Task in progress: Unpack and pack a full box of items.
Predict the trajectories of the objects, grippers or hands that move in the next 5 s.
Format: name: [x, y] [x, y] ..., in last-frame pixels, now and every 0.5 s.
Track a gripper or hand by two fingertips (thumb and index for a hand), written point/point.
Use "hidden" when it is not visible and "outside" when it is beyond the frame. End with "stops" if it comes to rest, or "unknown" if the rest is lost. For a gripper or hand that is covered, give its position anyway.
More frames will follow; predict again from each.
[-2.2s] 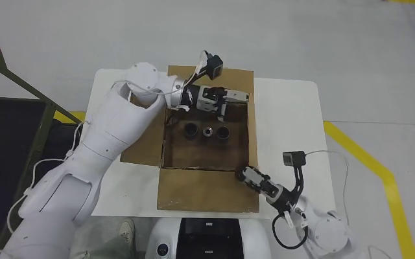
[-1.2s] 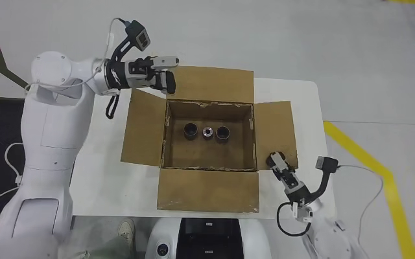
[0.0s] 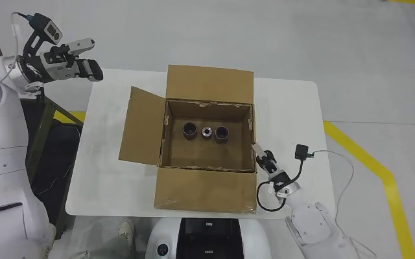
robot's right gripper: [253, 143]/[260, 152] [250, 142]/[259, 151] [256, 131]/[270, 136] [211, 129]/[239, 125] [196, 129]/[231, 124] [196, 129]/[231, 124] [194, 132]/[228, 123] [193, 147]/[222, 124] [204, 148]/[231, 121] [208, 148]/[234, 122] [208, 147]/[232, 123]

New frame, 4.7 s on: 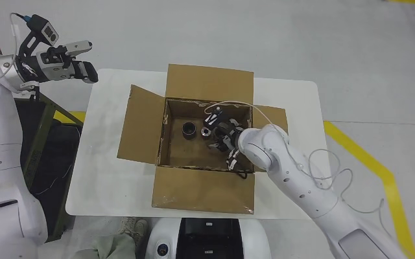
large hollow metal cylinder: [220, 134] [220, 134] [220, 134] [218, 133] [214, 134] [217, 130] [246, 122] [262, 124] [278, 125] [284, 125] [302, 122]
robot's right gripper: [209, 148]/[234, 123] [210, 146]/[231, 124] [210, 141]/[223, 128] [215, 139]/[224, 129] [212, 141]/[221, 129] [209, 132]/[220, 120] [237, 125]/[251, 116] [274, 123]/[289, 119] [275, 126]/[290, 121] [275, 125]/[291, 121] [298, 118]/[312, 119]

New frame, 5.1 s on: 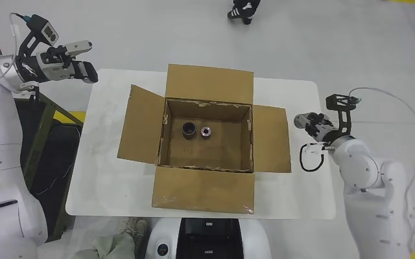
large hollow metal cylinder: [305, 121] [305, 124] [305, 128] [305, 129] [305, 129] hidden hidden [305, 129] stops
robot's right gripper: [300, 117]/[314, 118] [301, 119]/[314, 122] [301, 123]/[313, 127] [296, 125]/[313, 130] [306, 111]/[332, 120] [286, 102]/[317, 101] [243, 117]/[274, 104] [215, 133]/[241, 116] [200, 142]/[223, 121] [195, 143]/[218, 121] [196, 142]/[218, 122]

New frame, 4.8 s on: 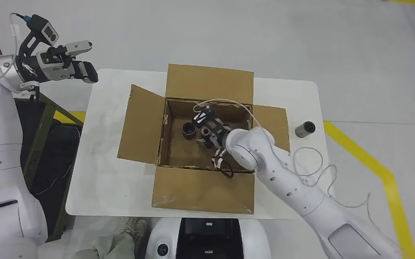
small silver metal cylinder: [206, 133] [206, 133] [206, 133] [207, 131] [215, 129] [230, 127] [266, 120] [303, 123] [316, 135] [310, 145] [305, 148]
robot's right gripper: [196, 142]/[218, 122] [195, 142]/[216, 123] [196, 141]/[213, 126] [202, 134]/[208, 129] [209, 132]/[215, 127] [223, 130]/[229, 125] [256, 120]/[263, 116] [296, 122]/[304, 121] [310, 134]/[317, 135] [305, 144]/[311, 146] [300, 146]/[307, 147]

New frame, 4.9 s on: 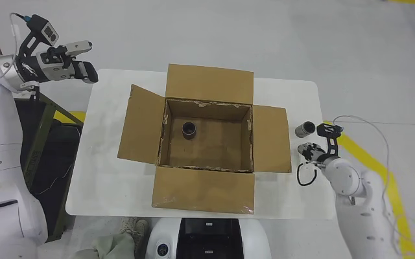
robot's right gripper: [300, 146]/[307, 147] [299, 145]/[308, 147] [294, 141]/[322, 148] [307, 130]/[344, 138] [306, 116]/[348, 120] [275, 112]/[317, 106] [233, 120]/[269, 103] [205, 131]/[237, 108] [188, 144]/[216, 116] [183, 145]/[208, 118] [177, 142]/[202, 117]

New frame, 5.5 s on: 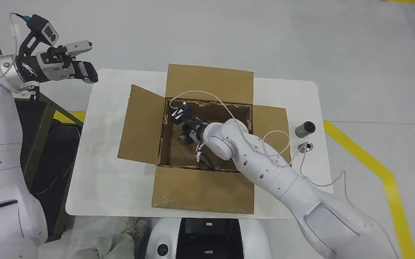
large hollow metal cylinder: [189, 130] [191, 126] [206, 122] [229, 118] [252, 114] [296, 124] [320, 141] [318, 156] [313, 159] [308, 159] [303, 159]
robot's right gripper: [178, 139]/[196, 121] [181, 130]/[191, 121] [188, 128]/[199, 118] [207, 121]/[219, 111] [238, 117]/[252, 109] [287, 122]/[301, 119] [320, 137]/[333, 139] [310, 154]/[324, 156] [302, 155]/[315, 157] [296, 155]/[309, 157] [295, 154]/[325, 159]

